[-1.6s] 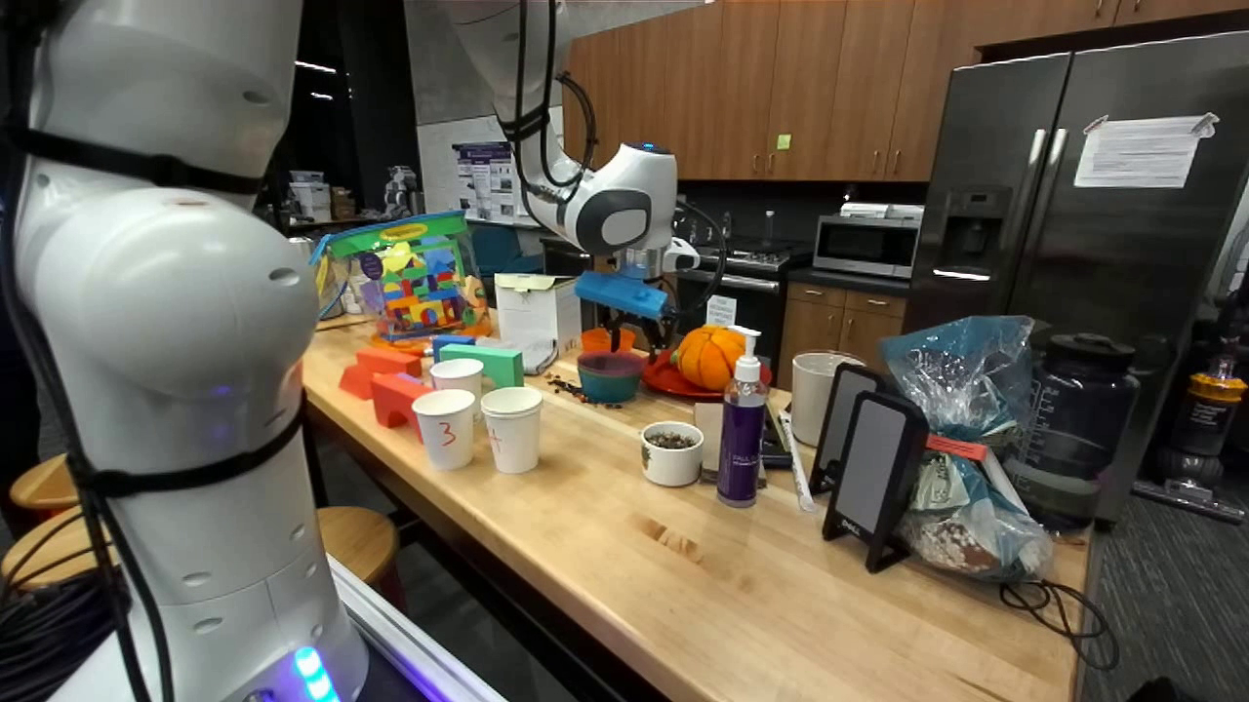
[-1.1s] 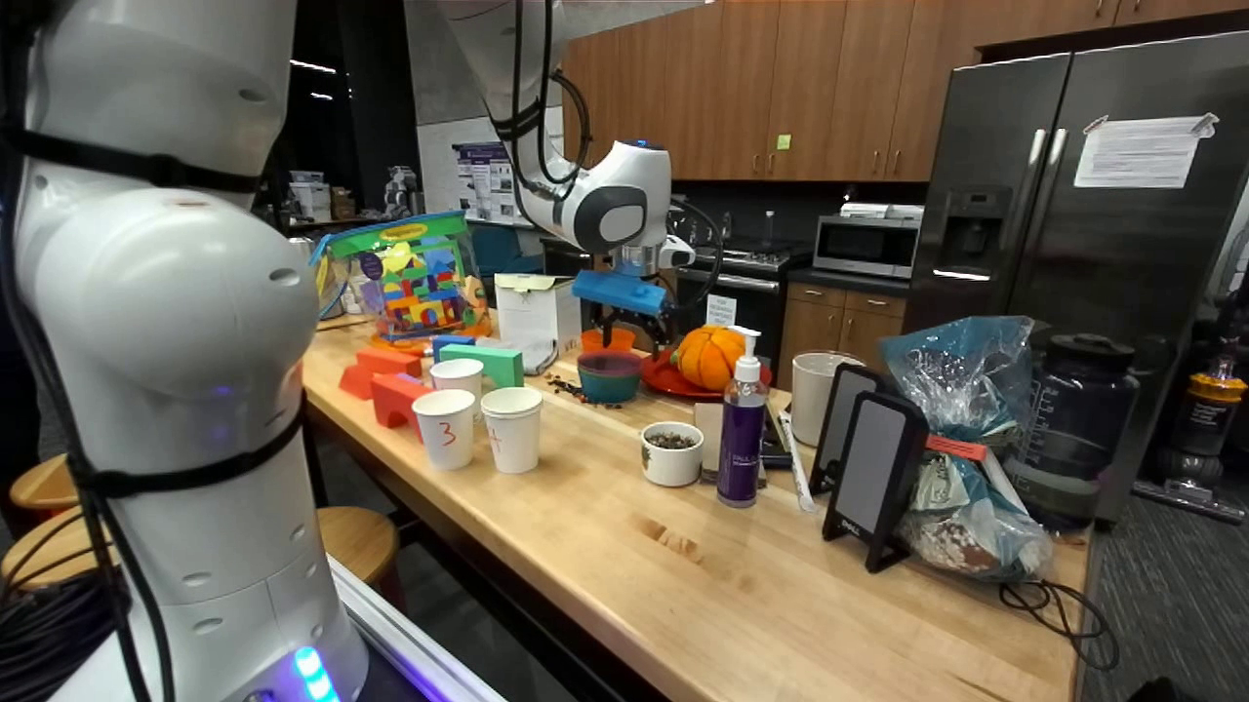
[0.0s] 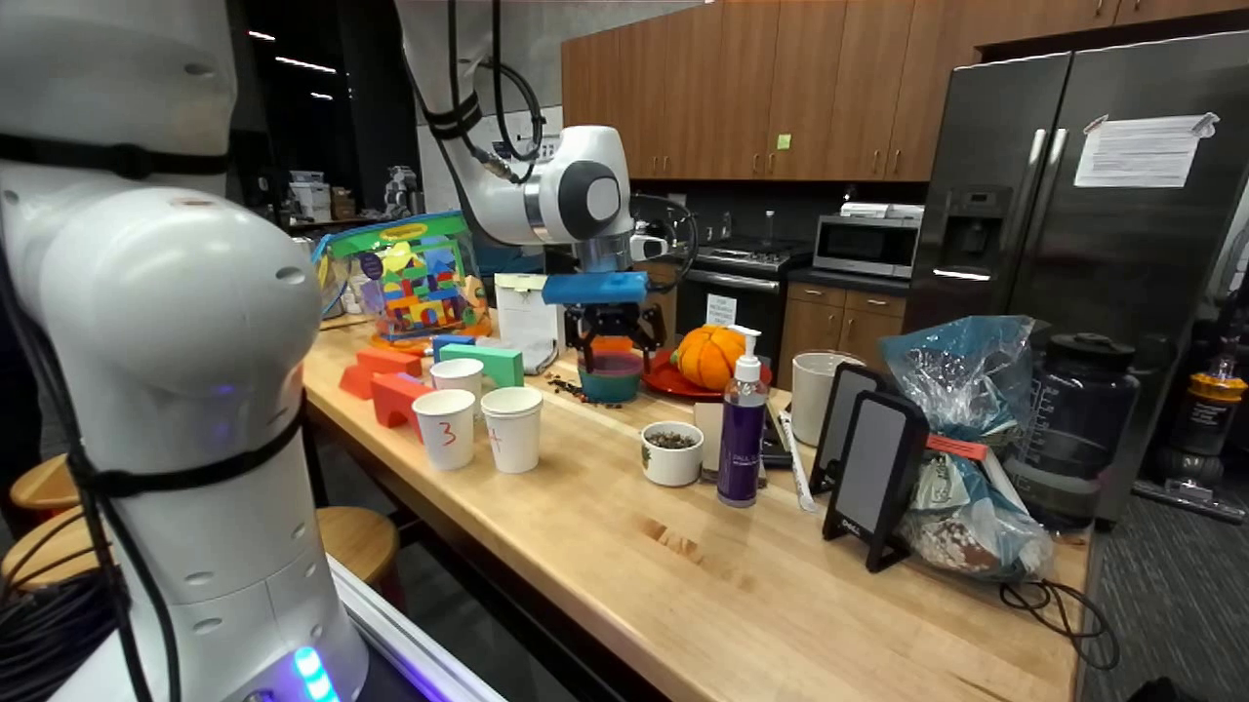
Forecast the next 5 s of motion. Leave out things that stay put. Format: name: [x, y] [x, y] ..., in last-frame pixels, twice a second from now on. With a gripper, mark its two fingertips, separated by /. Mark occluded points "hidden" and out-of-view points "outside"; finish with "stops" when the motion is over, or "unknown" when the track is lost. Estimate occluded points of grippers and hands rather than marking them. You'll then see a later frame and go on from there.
gripper: [646, 373]/[594, 372] [643, 390]/[588, 392] [638, 391]/[581, 394] [616, 379]/[559, 386] [605, 356]/[547, 367] [608, 338]/[550, 352] [616, 325]/[558, 339] [604, 290]/[552, 300] [602, 280]/[554, 287] [603, 291]/[558, 295] [611, 306]/[568, 308]

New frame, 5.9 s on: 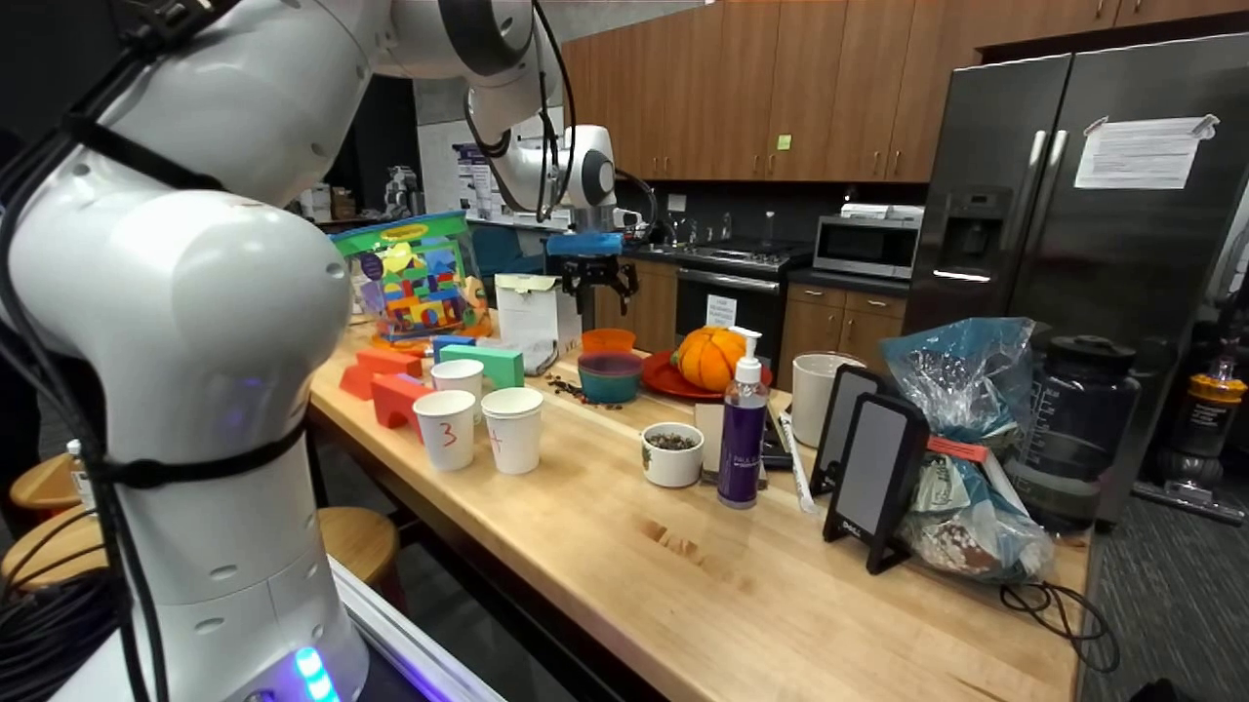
gripper: [623, 313]/[583, 313] [623, 323]/[584, 321] [625, 322]/[587, 319] [626, 321]/[588, 319] [625, 322]/[587, 320] [628, 344]/[591, 339] [632, 343]/[597, 336] [635, 338]/[600, 330] [638, 341]/[604, 333] [638, 344]/[611, 337] [629, 343]/[622, 342]

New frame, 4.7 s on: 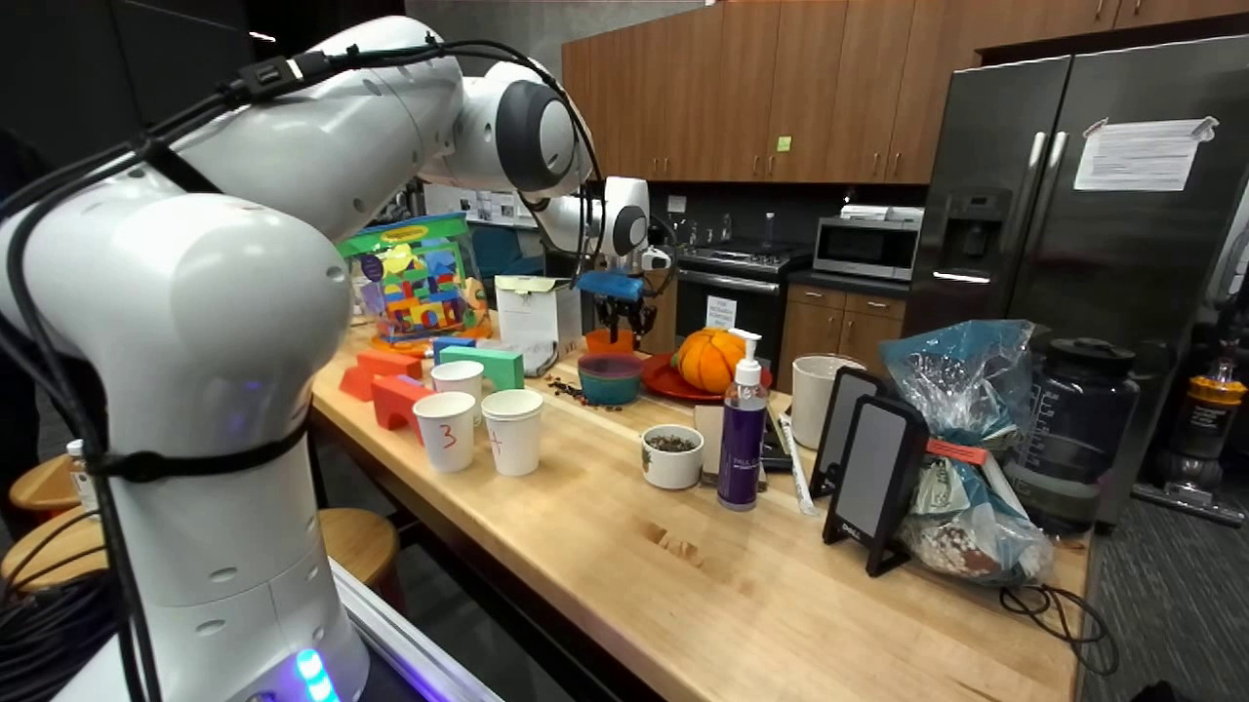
gripper: [635, 345]/[615, 340] [627, 341]/[625, 341] [628, 339]/[626, 339] [627, 340]/[626, 340] [627, 342]/[625, 341] [627, 344]/[626, 344] [628, 348]/[626, 347] [627, 352]/[625, 352] [631, 371]/[609, 366] [625, 371]/[606, 367] [614, 364]/[612, 364]

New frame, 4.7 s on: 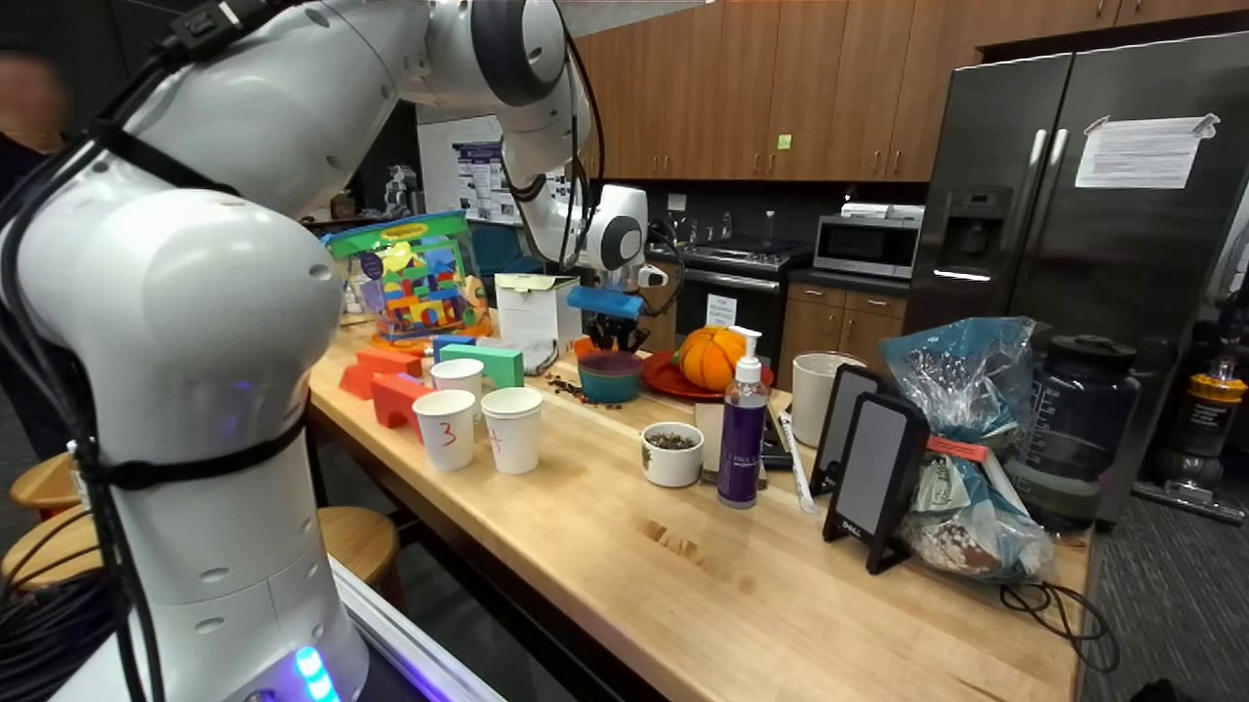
orange bowl: [595, 353] [587, 355] [586, 352] [578, 334] [578, 317] [582, 323] [588, 342] [593, 347] [601, 337] stops
gripper: [619, 370]/[609, 367] [614, 364]/[613, 363] [613, 364]/[611, 363] [604, 340]/[602, 340] [603, 319]/[602, 318] [612, 329]/[611, 328] [619, 353]/[617, 353] [623, 357]/[621, 357] [633, 348]/[631, 348] stops

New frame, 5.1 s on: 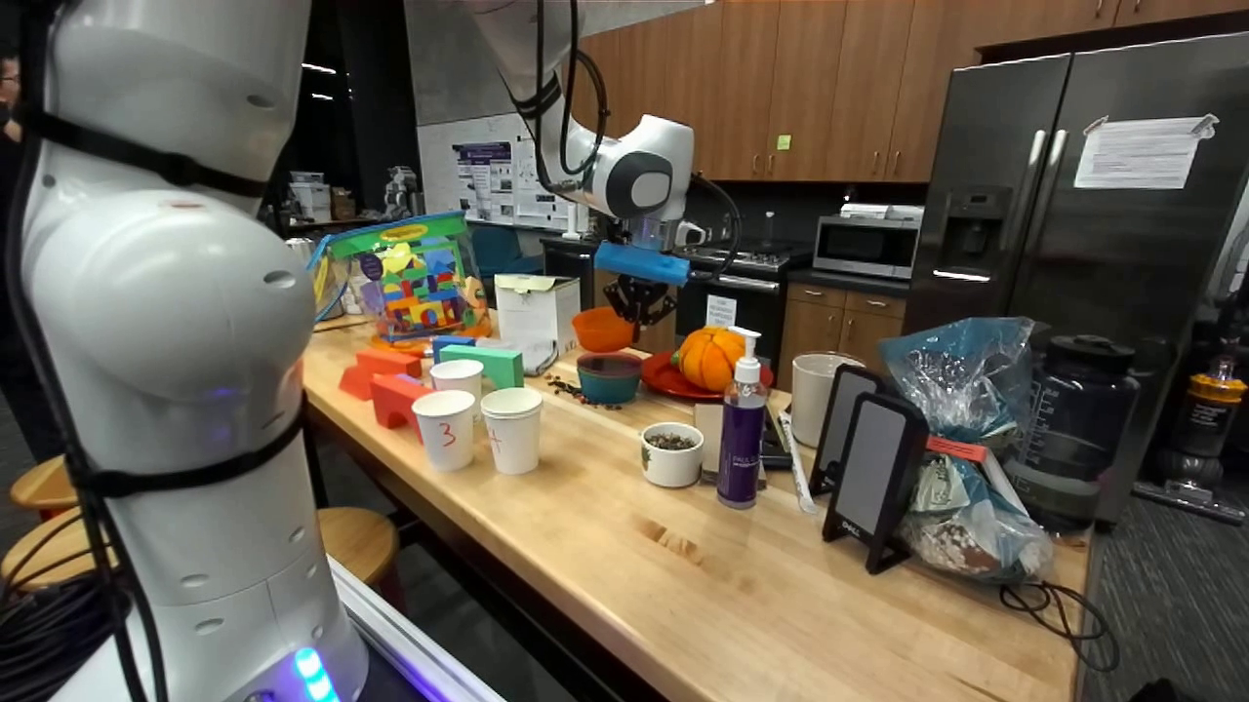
orange bowl: [603, 330] [605, 335] [608, 341] [609, 346] [613, 355] [620, 366] [621, 368] stops
gripper: [634, 340]/[632, 339] [635, 346]/[633, 345] [636, 352]/[634, 351] [637, 358]/[635, 358] [639, 361]/[632, 359] [651, 361]/[621, 352] [660, 358]/[615, 345] [661, 360]/[615, 348] [662, 381]/[614, 370] [662, 392]/[613, 383] [654, 368]/[606, 358]

